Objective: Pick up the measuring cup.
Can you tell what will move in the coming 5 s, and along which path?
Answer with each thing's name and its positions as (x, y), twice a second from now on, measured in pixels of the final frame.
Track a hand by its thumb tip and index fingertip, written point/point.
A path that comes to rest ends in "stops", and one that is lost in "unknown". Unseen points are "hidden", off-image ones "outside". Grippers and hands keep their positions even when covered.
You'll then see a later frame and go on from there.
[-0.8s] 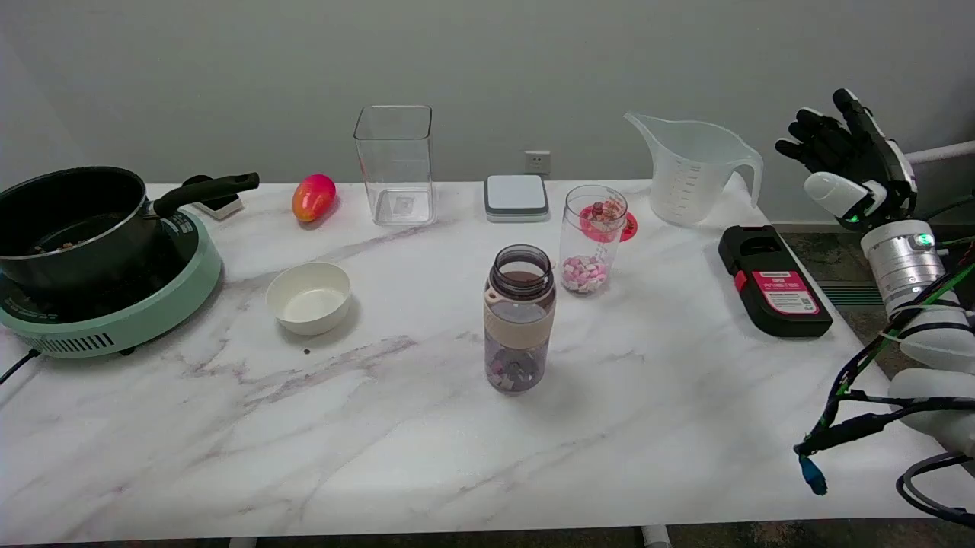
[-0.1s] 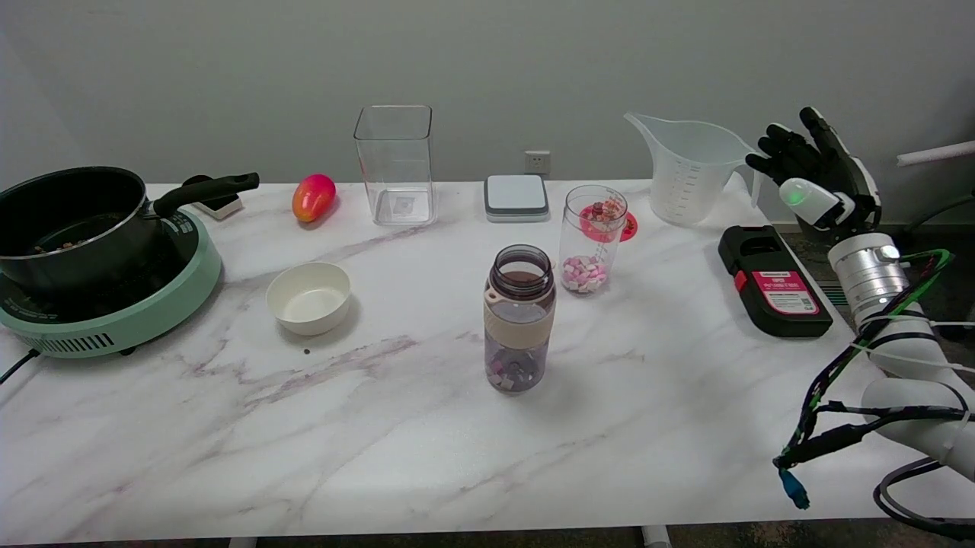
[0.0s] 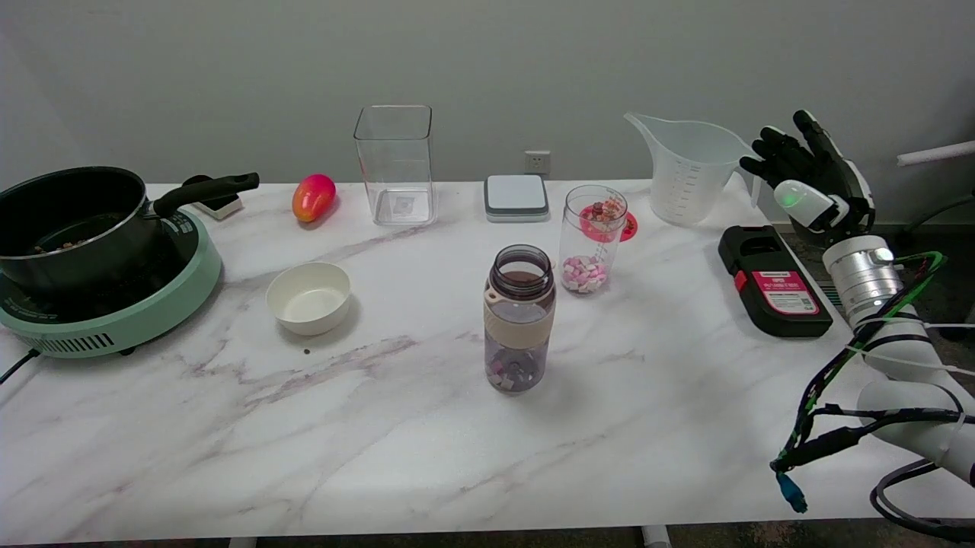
five-fingered robot hand: (778, 192)/(800, 114) (771, 204)/(783, 122) (725, 231)/(720, 133) (691, 240)/(679, 140) (659, 245)/(644, 145) (634, 249)/(619, 152) (621, 250)/(610, 162) (608, 251)/(600, 172) (575, 244)/(579, 184) (558, 234)/(569, 193) (558, 227)/(570, 193)

